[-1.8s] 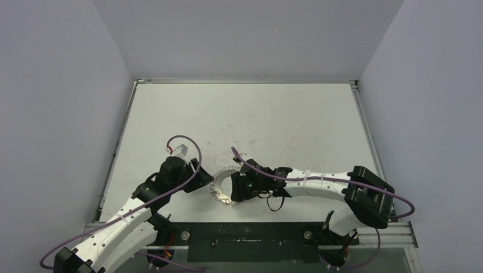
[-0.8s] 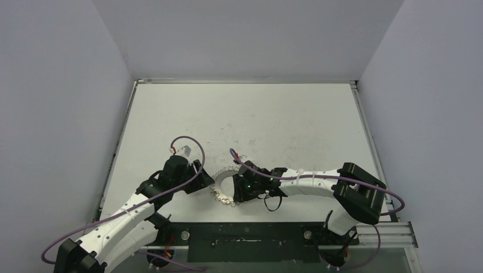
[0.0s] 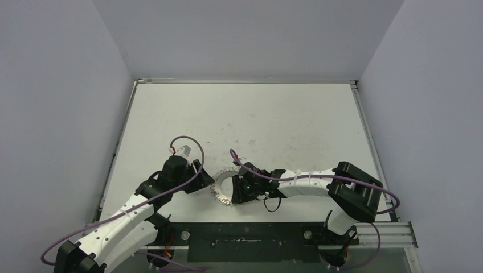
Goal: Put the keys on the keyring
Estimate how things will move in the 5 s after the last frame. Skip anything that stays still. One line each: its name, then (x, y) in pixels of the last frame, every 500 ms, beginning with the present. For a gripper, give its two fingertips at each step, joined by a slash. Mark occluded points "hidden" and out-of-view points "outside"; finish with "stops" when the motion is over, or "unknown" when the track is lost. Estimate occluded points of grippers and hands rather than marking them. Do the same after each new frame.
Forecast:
metal keyring disc with small rings: (229, 186) (229, 187) (238, 189) (239, 190) (240, 191) (243, 183) (241, 185) (241, 191) (243, 191) stops
robot's left gripper: (205, 184)/(213, 181) (205, 183)/(213, 180) (208, 165)/(214, 166) (221, 163)/(225, 168) (235, 176)/(237, 182) (231, 174)/(233, 180) (235, 178)/(237, 183) (240, 182)/(241, 185) (243, 186)/(244, 189) (244, 182)/(245, 185) (244, 182)/(244, 184)
robot's right gripper: (233, 201)/(236, 201) (237, 200)/(237, 200) (246, 175)/(246, 175) (245, 177)/(245, 177) (241, 174)/(241, 174) (257, 166)/(257, 166) (251, 175)/(251, 175) (244, 184)/(244, 184) stops

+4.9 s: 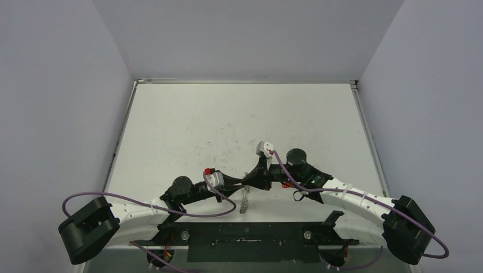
metal keyring disc with small rings: (245, 194) (245, 193) (244, 193) (244, 192) (244, 192) (243, 192) (234, 193) (224, 193) stops
key with green tag: hidden hidden hidden hidden hidden (250, 182) (250, 180) (240, 177) stops
robot's left gripper: (244, 181)/(244, 184) (244, 183)/(244, 183) (243, 182)/(244, 183) (244, 183)/(244, 183) (243, 183)/(243, 183) (241, 182)/(241, 182) (240, 181)/(240, 181) (237, 177)/(239, 183) (207, 169)/(221, 173) (189, 177)/(203, 172) (182, 177)/(194, 170)
robot's right gripper: (242, 182)/(242, 182) (241, 182)/(241, 182) (241, 182)/(241, 182) (242, 183)/(242, 183) (241, 181)/(246, 166) (248, 179)/(254, 163) (252, 178)/(260, 164) (251, 180)/(259, 167) (240, 181)/(250, 171) (222, 178)/(231, 170) (211, 180)/(214, 177)

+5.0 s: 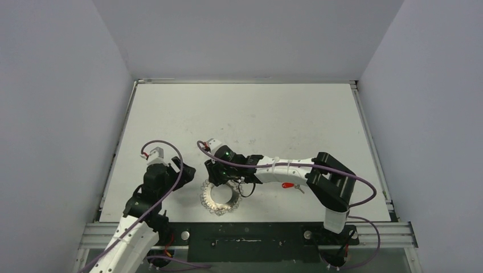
metal keyring disc with small rings: (221, 194) (221, 194) (222, 194) (223, 193) (224, 192) (224, 192) (224, 192) (225, 191) (228, 191) stops
robot's left gripper: (181, 177)/(194, 170) (180, 175)/(192, 168) (180, 176)/(192, 170) (180, 178)/(192, 171) (181, 178)/(193, 171) (181, 178)/(193, 171) (183, 177)/(194, 171) (193, 179)/(201, 174) (210, 181)/(217, 180) (219, 173)/(223, 173) (208, 176)/(216, 177)
robot's right gripper: (211, 180)/(214, 177) (209, 179)/(212, 177) (209, 181)/(212, 179) (212, 177)/(212, 177) (213, 175)/(217, 173) (210, 178)/(214, 176) (217, 172)/(217, 172) (218, 174)/(222, 172) (221, 176)/(225, 174) (231, 167)/(236, 165) (240, 175)/(246, 173)

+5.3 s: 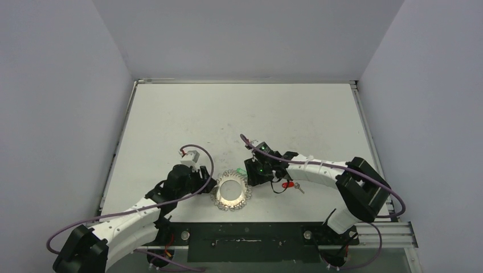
metal keyring disc with small rings: (231, 190) (230, 189) (224, 185) (221, 184) (218, 183) (223, 177) (231, 169) stops
key with green tag: (244, 173) (242, 171) (229, 163) (223, 161) (223, 161) (224, 157) (225, 152) (225, 151) (224, 151) (218, 152) (213, 155)
robot's left gripper: (208, 182)/(216, 182) (213, 186)/(217, 186) (222, 193)/(224, 193) (220, 176)/(230, 180) (199, 170)/(210, 169) (206, 177)/(210, 176) (213, 184)/(221, 184) (203, 166)/(213, 165) (214, 164)/(216, 164) (220, 176)/(220, 176) (209, 172)/(216, 171)
robot's right gripper: (249, 183)/(255, 181) (247, 185)/(249, 184) (231, 168)/(232, 168) (236, 164)/(243, 161) (233, 189)/(239, 186) (238, 175)/(238, 175) (247, 163)/(254, 160) (249, 178)/(257, 175) (243, 174)/(245, 174) (249, 163)/(253, 162) (242, 165)/(250, 161)

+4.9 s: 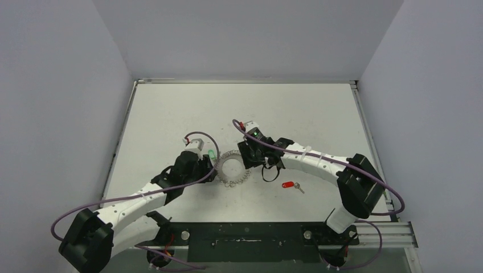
robot's right gripper: (245, 163)/(253, 160) (232, 176)/(236, 175) (229, 178)/(232, 178) (228, 181)/(229, 180) (230, 184)/(233, 183) (228, 185)/(230, 184) (228, 188)/(233, 187) (226, 187)/(231, 184) (230, 186)/(235, 184) (230, 185)/(234, 182) (235, 181)/(235, 181)

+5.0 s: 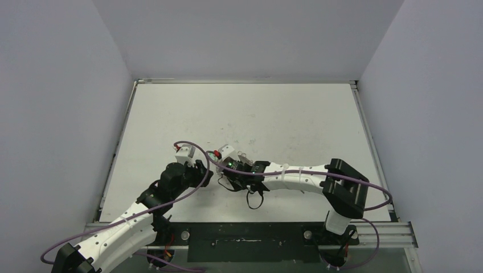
metal keyring disc with small rings: (234, 168) (235, 173) (247, 198) (246, 195) (244, 193) stops
key with green tag: (214, 156) (220, 171) (246, 225) (245, 221) (243, 218) stops
robot's left gripper: (204, 171)/(212, 172) (214, 168)/(221, 172) (236, 177)/(239, 185) (243, 180)/(244, 185) (243, 184)/(243, 184) stops
robot's right gripper: (235, 180)/(235, 180) (241, 175)/(241, 175) (246, 182)/(246, 182) (241, 183)/(241, 183) stops

